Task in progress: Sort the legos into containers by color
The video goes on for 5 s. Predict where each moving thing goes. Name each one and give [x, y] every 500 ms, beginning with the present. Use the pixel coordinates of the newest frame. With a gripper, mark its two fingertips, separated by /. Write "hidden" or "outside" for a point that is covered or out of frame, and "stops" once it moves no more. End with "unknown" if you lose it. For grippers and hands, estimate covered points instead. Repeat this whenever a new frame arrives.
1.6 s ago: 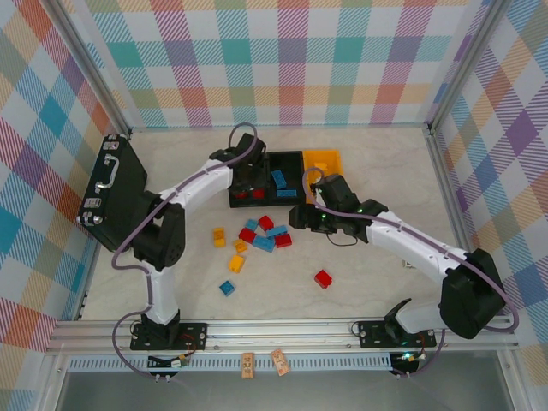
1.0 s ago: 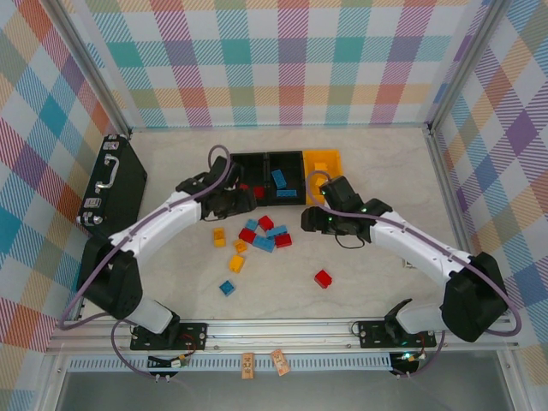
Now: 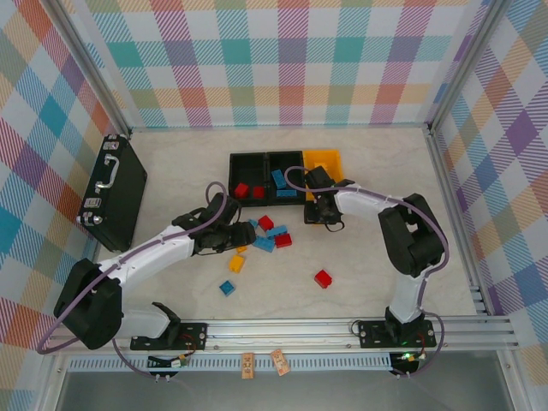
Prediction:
small yellow lego brick: [316, 220] hidden hidden hidden [322, 184] stops
robot's left gripper: [234, 233]/[250, 226] [237, 234]/[253, 228] [245, 227]/[262, 222] [246, 227]/[262, 221] [245, 227]/[261, 221] [244, 226]/[260, 220] [236, 226]/[253, 220] [229, 237]/[247, 232] [229, 256]/[248, 254] [235, 256]/[243, 256] [244, 231]/[253, 230]
robot's right gripper: [314, 215]/[326, 215] [320, 213]/[329, 213] [329, 184]/[337, 185] [325, 174]/[333, 175] [325, 168]/[334, 168] [325, 166]/[336, 166] [324, 174]/[337, 175] [315, 207]/[328, 207] [316, 230]/[328, 231] [313, 231]/[325, 232] [319, 223]/[331, 226]

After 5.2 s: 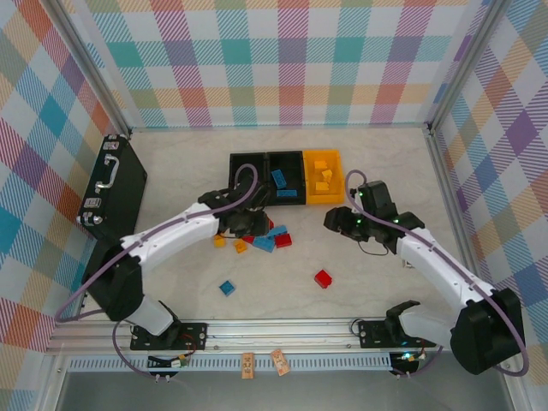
robot's left gripper: [255, 220]/[264, 218] [291, 187]/[299, 186] [317, 175]/[325, 174] [326, 176]/[336, 174] [322, 179]/[336, 175] [296, 185]/[311, 182] [253, 216]/[271, 212] [218, 243]/[238, 234] [212, 248]/[232, 239] stops
robot's right gripper: [330, 217]/[343, 222] [347, 215]/[359, 223] [353, 221]/[365, 228] [355, 223]/[367, 231] [354, 223]/[365, 231] [344, 227]/[357, 234] [321, 231]/[338, 234] [285, 220]/[308, 218] [268, 223]/[291, 218] [270, 230]/[289, 225] [273, 221]/[291, 217]

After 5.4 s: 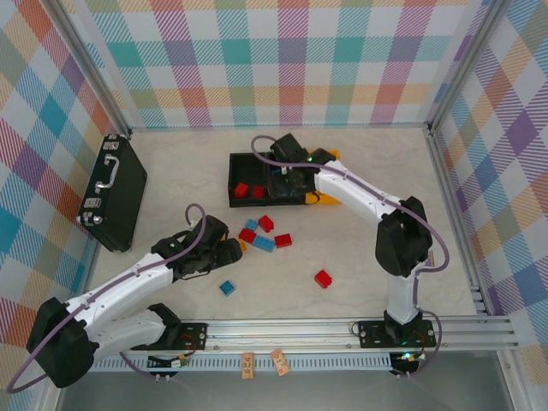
robot's left gripper: [215, 250]/[234, 240] [217, 249]/[236, 240] [218, 249]/[237, 240] [218, 246]/[237, 237] [212, 239]/[231, 230] [209, 234]/[226, 226] [214, 233]/[223, 230] [221, 220]/[229, 218] [265, 195]/[273, 193] [305, 178]/[313, 176] [316, 168]/[324, 167]
robot's right gripper: [280, 184]/[299, 181] [281, 175]/[299, 171] [281, 179]/[300, 175] [279, 178]/[300, 173] [286, 185]/[306, 181] [289, 217]/[309, 214] [292, 224]/[311, 221] [294, 226]/[313, 224] [329, 215]/[349, 220] [344, 220]/[363, 227] [343, 223]/[363, 230]

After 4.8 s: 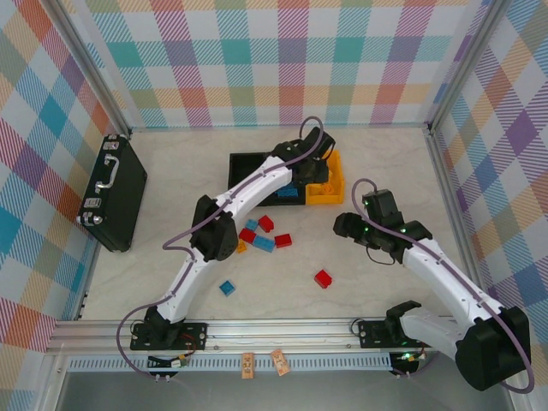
robot's left gripper: [315, 168]/[323, 167] [316, 168]/[324, 167] [313, 167]/[329, 166] [300, 168]/[319, 167] [269, 214]/[287, 213] [244, 241]/[262, 238] [241, 246]/[259, 242] [213, 249]/[231, 241] [201, 258]/[219, 248] stops
robot's right gripper: [343, 222]/[362, 229] [344, 225]/[363, 233] [342, 225]/[361, 233] [340, 229]/[359, 236] [325, 246]/[345, 249] [314, 268]/[333, 267] [316, 271]/[325, 269] [283, 229]/[292, 227] [255, 185]/[264, 183] [248, 170]/[256, 169] [248, 170]/[260, 168]

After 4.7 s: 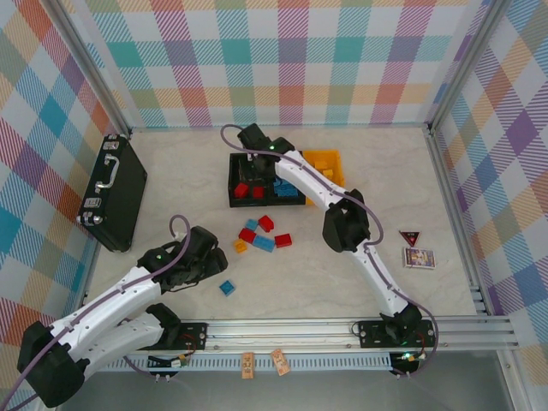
robot's left gripper: [201, 260]/[219, 250] [202, 261]/[219, 251] [202, 258]/[220, 248] [212, 254]/[230, 245] [219, 252]/[237, 243] [219, 254]/[236, 246] [216, 257]/[233, 248] [214, 258]/[231, 249] [214, 259]/[231, 250] [218, 255]/[235, 246] [223, 248]/[239, 239]
robot's right gripper: [249, 171]/[257, 170] [247, 170]/[261, 168] [251, 172]/[265, 168] [272, 203]/[288, 199] [276, 225]/[294, 222] [271, 232]/[289, 228] [259, 234]/[276, 228] [254, 245]/[269, 238] [260, 243]/[268, 239] [275, 205]/[284, 202] [286, 165]/[294, 164]

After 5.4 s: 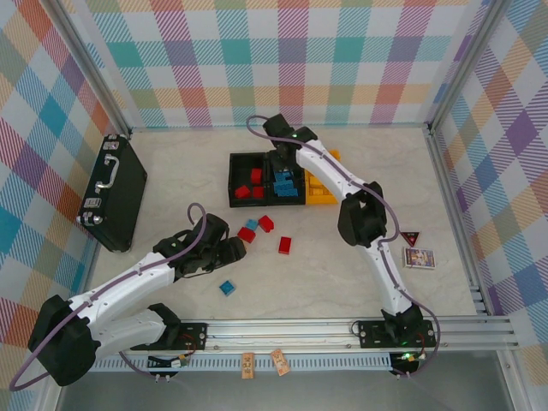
robot's left gripper: [223, 248]/[239, 239] [223, 249]/[239, 240] [218, 254]/[235, 245] [218, 273]/[237, 264] [218, 287]/[237, 276] [229, 281]/[238, 276] [245, 247]/[254, 243] [274, 201]/[282, 199] [286, 177]/[294, 174] [287, 178]/[299, 174] [285, 176]/[299, 171]
robot's right gripper: [285, 161]/[294, 160] [285, 163]/[298, 161] [286, 167]/[301, 165] [289, 218]/[304, 216] [287, 253]/[301, 250] [284, 249]/[297, 247] [291, 241]/[306, 241] [320, 220]/[334, 224] [324, 224]/[338, 229] stops

